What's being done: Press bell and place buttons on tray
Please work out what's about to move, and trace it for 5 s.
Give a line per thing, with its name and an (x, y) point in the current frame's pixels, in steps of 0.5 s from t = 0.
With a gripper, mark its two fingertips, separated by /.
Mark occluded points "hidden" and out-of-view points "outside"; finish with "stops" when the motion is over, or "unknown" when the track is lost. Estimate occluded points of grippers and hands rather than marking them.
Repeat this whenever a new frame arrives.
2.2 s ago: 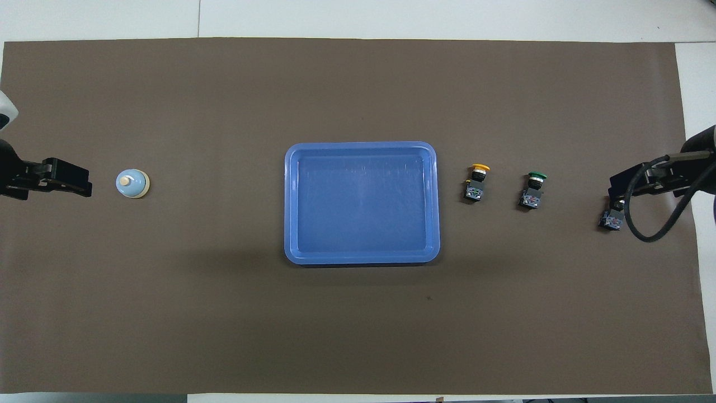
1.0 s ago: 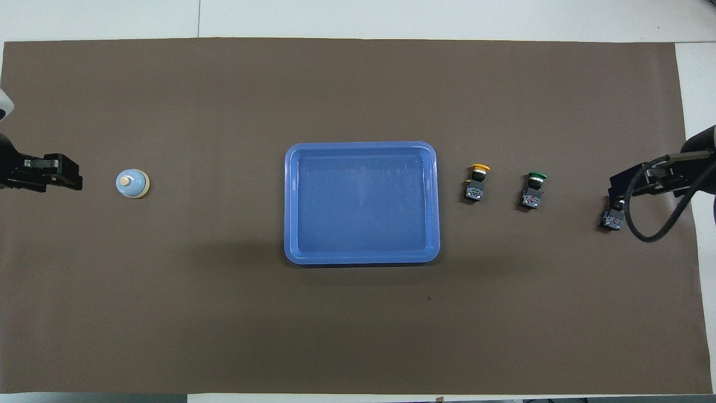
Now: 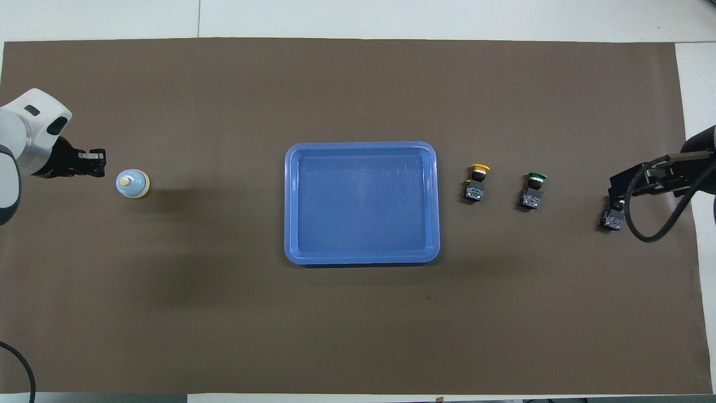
robot's left gripper: (104, 170)/(104, 170) (125, 182)/(124, 182) (121, 180)/(120, 180) (120, 176)/(119, 176) (127, 180)/(127, 180) (106, 176)/(106, 176) (92, 204)/(57, 207) (103, 194)/(48, 198) (100, 185)/(43, 189) stops

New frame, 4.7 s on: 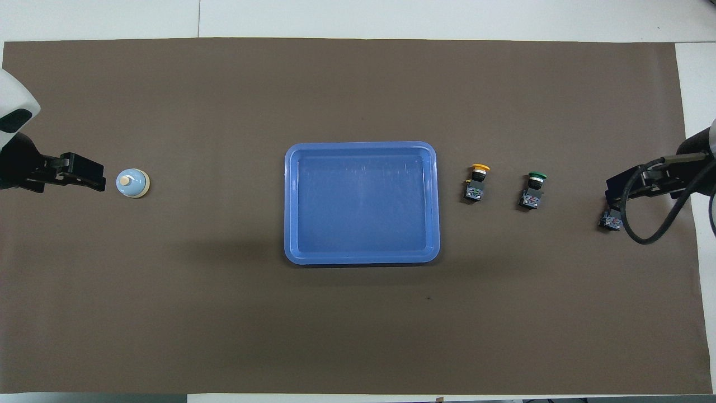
robot's right gripper: (672, 191)/(611, 197) (672, 191)/(611, 197) (671, 191)/(610, 197) (670, 191)/(610, 197) (670, 191)/(610, 197) (669, 191)/(609, 197) (669, 191)/(609, 197) (667, 188)/(607, 195) (591, 175)/(539, 180) (523, 169)/(480, 166) (500, 171)/(462, 162)

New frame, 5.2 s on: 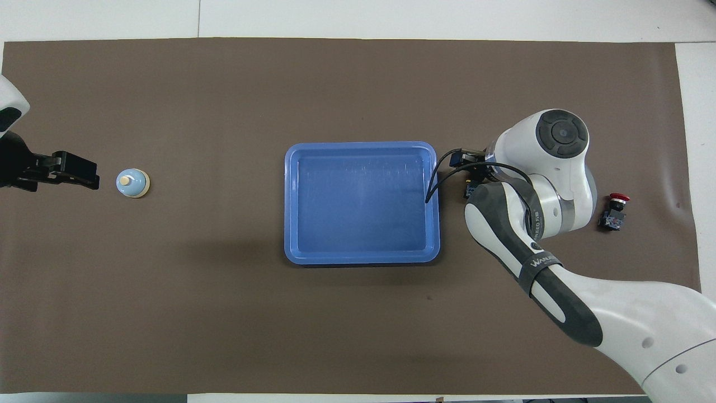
yellow-capped push button: (477, 182) (477, 182) (472, 181) (432, 168) hidden hidden (399, 196) stops
robot's right gripper: (499, 175)/(461, 166) (494, 185)/(458, 176) (481, 184)/(464, 180) (469, 168)/(450, 165) (410, 189)/(393, 189) (411, 200)/(385, 198) (467, 175)/(424, 165) (561, 166)/(517, 157) (558, 186)/(519, 177) (545, 191)/(524, 186) (537, 187)/(519, 184)

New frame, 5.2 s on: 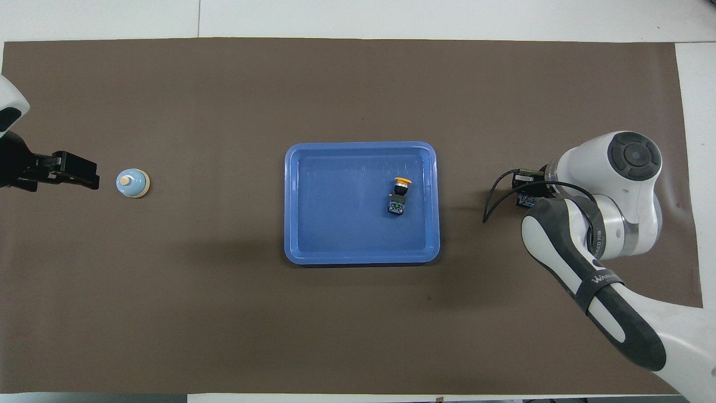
green-capped push button: (530, 189) hidden hidden hidden (355, 214) stops
robot's right gripper: (531, 180)/(513, 176) (427, 185)/(406, 181) (369, 206)/(351, 203) (366, 214)/(347, 211) (428, 190)/(386, 176) (573, 169)/(525, 161) (636, 185)/(592, 180) (642, 207)/(601, 199) (640, 222)/(602, 212) (622, 219)/(605, 214) (550, 187)/(529, 182)

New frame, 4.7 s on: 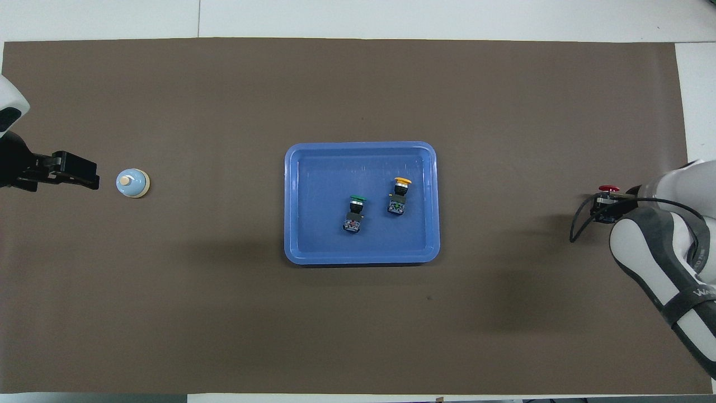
red-capped push button: (606, 205) hidden hidden hidden hidden hidden hidden (322, 219) stops
robot's right gripper: (614, 213)/(596, 209) (499, 190)/(478, 186) (368, 218)/(349, 216) (340, 227)/(322, 228) (336, 223)/(319, 223) (336, 228)/(314, 226) (369, 218)/(326, 210) (547, 169)/(488, 162) (664, 167)/(601, 167) (688, 189)/(625, 188) (692, 185)/(628, 186)

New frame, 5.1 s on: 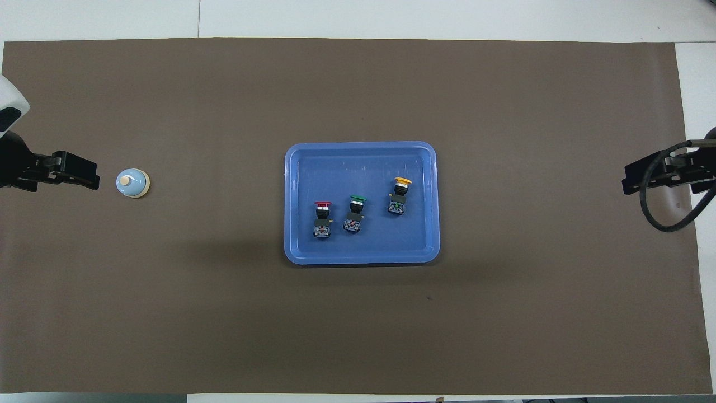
robot's left gripper: (95, 180)/(37, 184) (95, 180)/(37, 184) (95, 180)/(37, 184) (95, 180)/(37, 184) (93, 180)/(42, 184) (78, 175)/(77, 175) (106, 157)/(106, 157) (120, 160)/(119, 160) (114, 165)/(113, 165) (121, 172)/(121, 172) (125, 175)/(125, 175)

